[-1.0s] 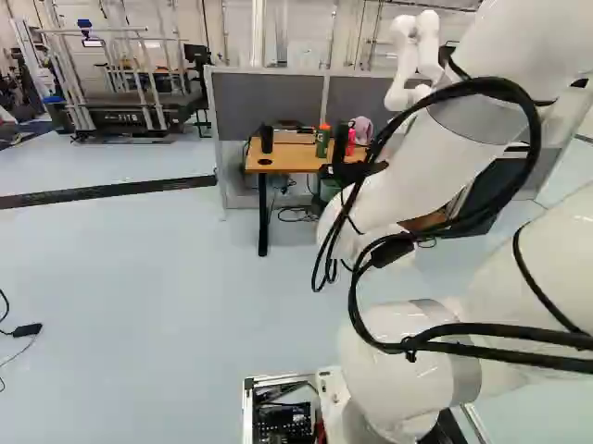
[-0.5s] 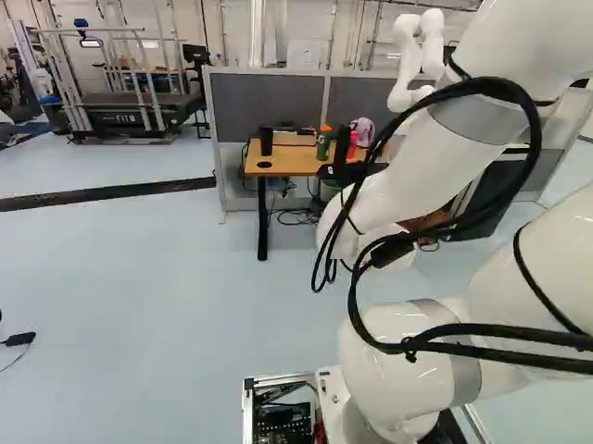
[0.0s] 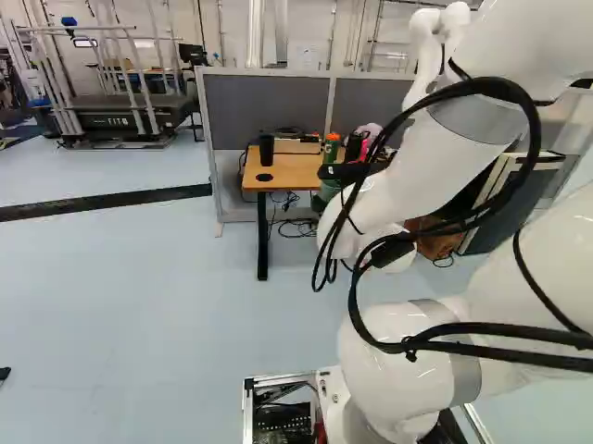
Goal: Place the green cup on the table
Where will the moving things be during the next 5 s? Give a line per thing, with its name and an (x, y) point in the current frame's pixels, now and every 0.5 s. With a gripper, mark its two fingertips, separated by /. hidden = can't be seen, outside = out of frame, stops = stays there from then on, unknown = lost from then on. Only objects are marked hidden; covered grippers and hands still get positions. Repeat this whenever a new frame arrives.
green cup: (333, 192) (333, 192) (330, 184) (327, 176) (324, 169) hidden hidden hidden hidden hidden hidden
robot gripper: (316, 197)/(349, 197) (316, 197)/(349, 197) (314, 188)/(346, 188) (311, 179)/(342, 179) (309, 170)/(338, 170) (306, 163)/(334, 163) (304, 161)/(329, 161) (301, 166)/(326, 166) (300, 172)/(323, 172) (298, 176)/(323, 176) (292, 175)/(328, 175)

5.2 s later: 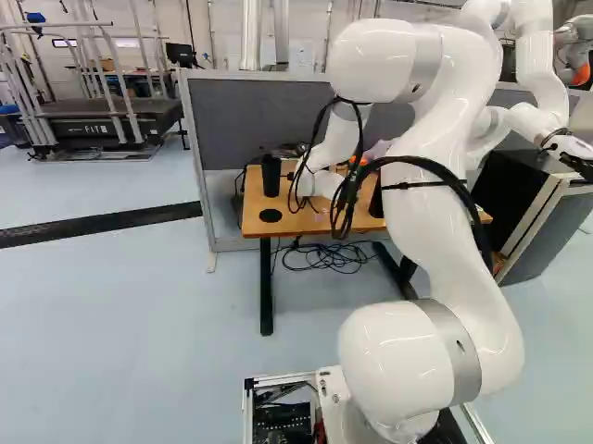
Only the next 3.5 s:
robot gripper: (289, 175)/(331, 175) (288, 174)/(331, 174) (289, 174)/(333, 174) (290, 177)/(335, 177) (291, 179)/(337, 179) (295, 184)/(343, 184) (299, 191)/(351, 191) (303, 198)/(357, 198)

